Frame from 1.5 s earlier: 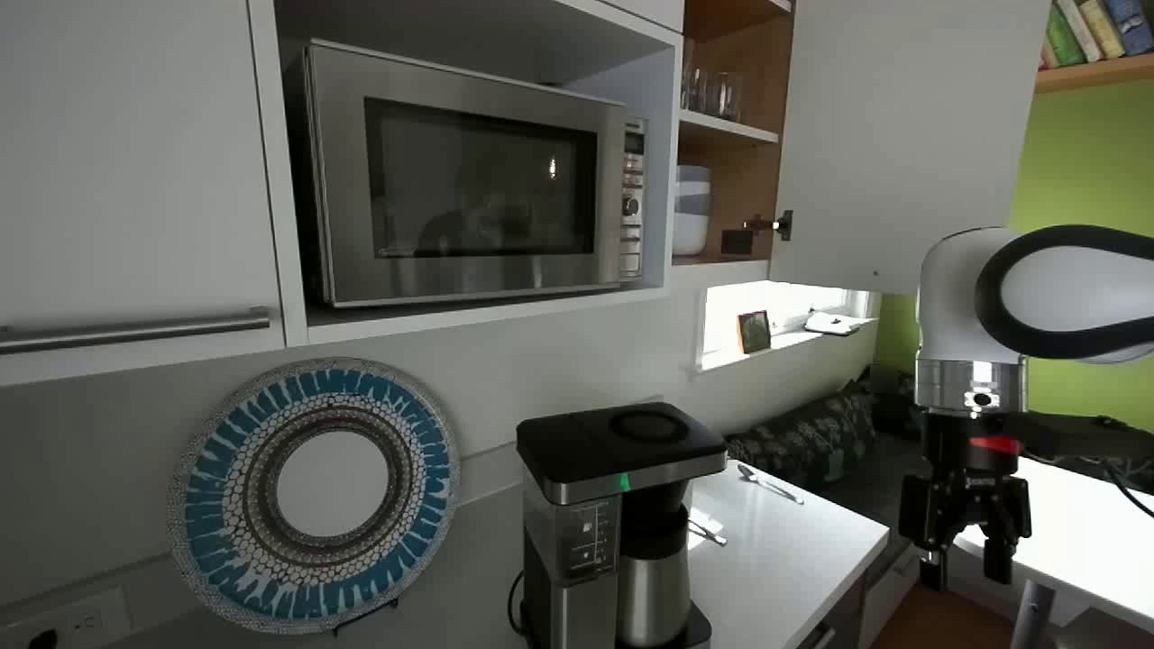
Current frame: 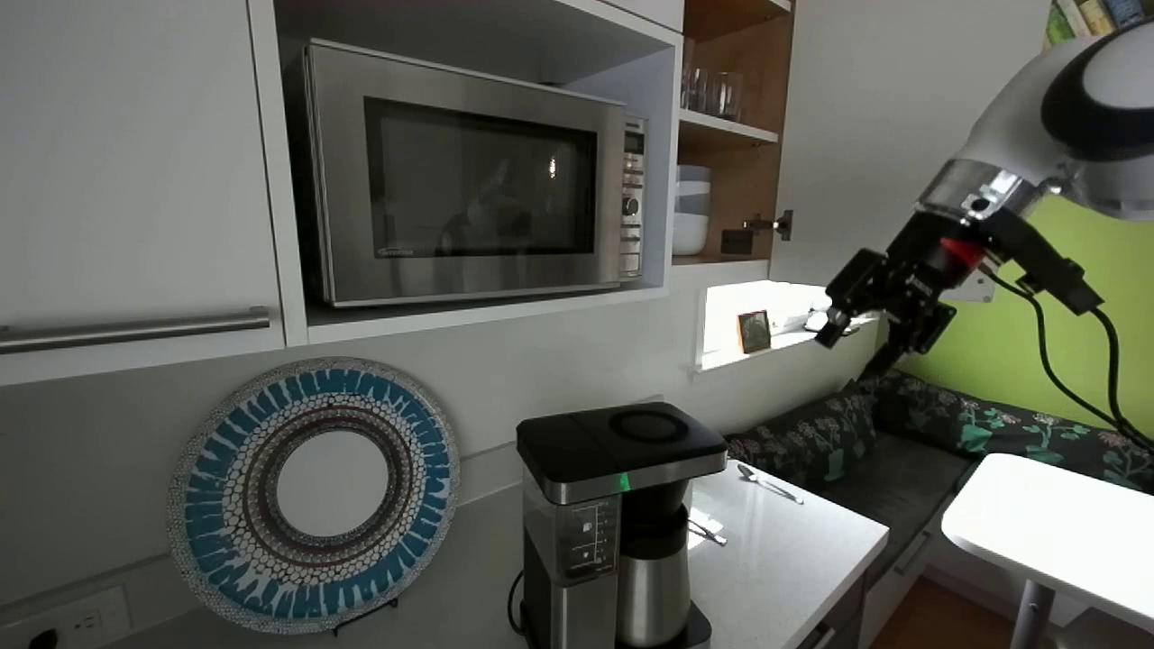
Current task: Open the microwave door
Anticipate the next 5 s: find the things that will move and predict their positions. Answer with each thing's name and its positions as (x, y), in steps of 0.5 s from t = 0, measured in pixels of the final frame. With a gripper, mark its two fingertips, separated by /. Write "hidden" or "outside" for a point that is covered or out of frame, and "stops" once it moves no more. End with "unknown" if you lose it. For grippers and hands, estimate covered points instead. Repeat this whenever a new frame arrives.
gripper: (870, 378)/(823, 352) (810, 253)/(786, 201) (807, 250)/(783, 199) (779, 238)/(757, 178) (687, 223)/(677, 177) (663, 193)/(663, 185) (649, 192)/(649, 192) (632, 196)/(632, 196) (612, 195)/(612, 195) (613, 195)/(613, 195) (622, 195)/(622, 194)

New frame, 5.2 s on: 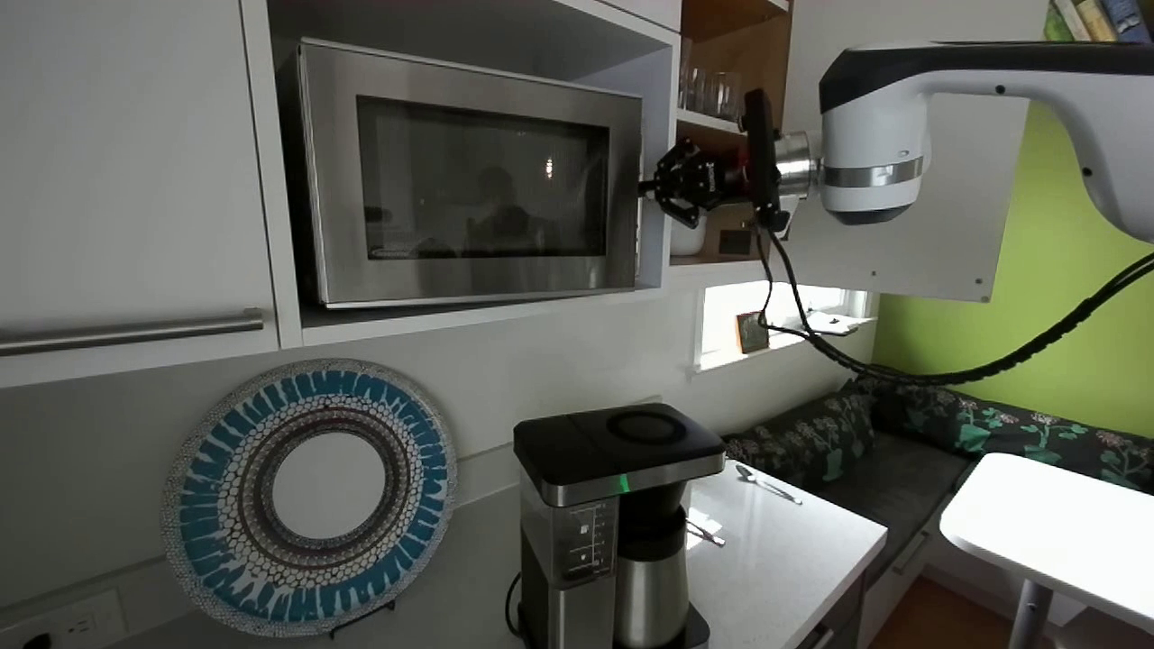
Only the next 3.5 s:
stainless steel microwave door: (478, 180) (486, 178) (499, 177) stops
gripper: (628, 195)/(628, 194) (656, 192)/(656, 191) (687, 186)/(687, 186) (708, 180)/(707, 180) (801, 206)/(800, 206) (825, 250)/(824, 250) (798, 252)/(797, 252) (820, 255)/(788, 245)

